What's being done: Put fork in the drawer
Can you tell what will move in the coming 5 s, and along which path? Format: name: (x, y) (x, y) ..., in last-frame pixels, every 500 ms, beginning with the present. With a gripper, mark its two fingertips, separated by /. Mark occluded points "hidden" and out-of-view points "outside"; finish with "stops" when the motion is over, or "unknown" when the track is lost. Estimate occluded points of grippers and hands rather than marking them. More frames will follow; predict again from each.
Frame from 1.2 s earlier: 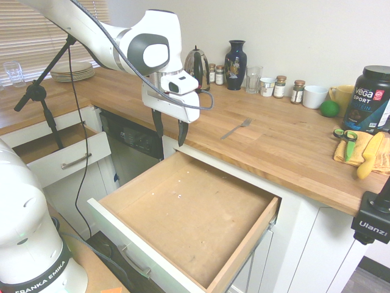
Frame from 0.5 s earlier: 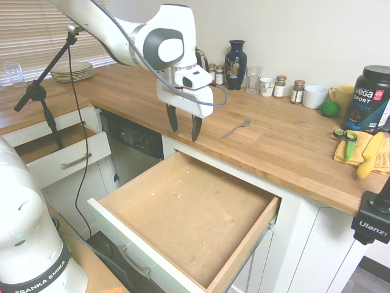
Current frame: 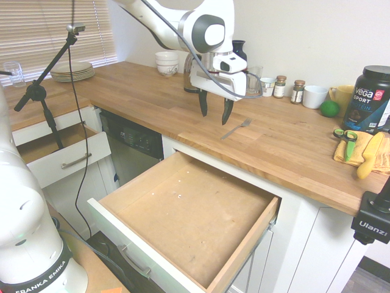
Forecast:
metal fork: (237, 128) (237, 128) (237, 128) (237, 128) (237, 128) (237, 128) (237, 128) (237, 125) (237, 123) (236, 118) (231, 104)
gripper: (223, 123)/(206, 115) (241, 118)/(224, 111) (246, 121)/(230, 114) (247, 125)/(231, 118) (247, 128)/(230, 122) (246, 128)/(230, 122) (243, 127)/(232, 123) (240, 126)/(235, 124) (239, 125)/(239, 125) (239, 115)/(239, 115) (235, 101)/(235, 101)

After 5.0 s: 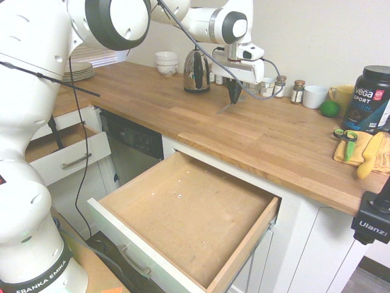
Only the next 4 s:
metal fork: (233, 104) (218, 110) (202, 121) (184, 144) (181, 163) (188, 184) (186, 199) (184, 204) (183, 207)
gripper: (235, 102)/(235, 102) (226, 101)/(226, 101) (202, 118)/(202, 118) (181, 146)/(181, 146) (184, 163)/(184, 163) (193, 179)/(193, 179) (190, 196)/(190, 196) (187, 200)/(187, 200) (188, 200)/(187, 199)

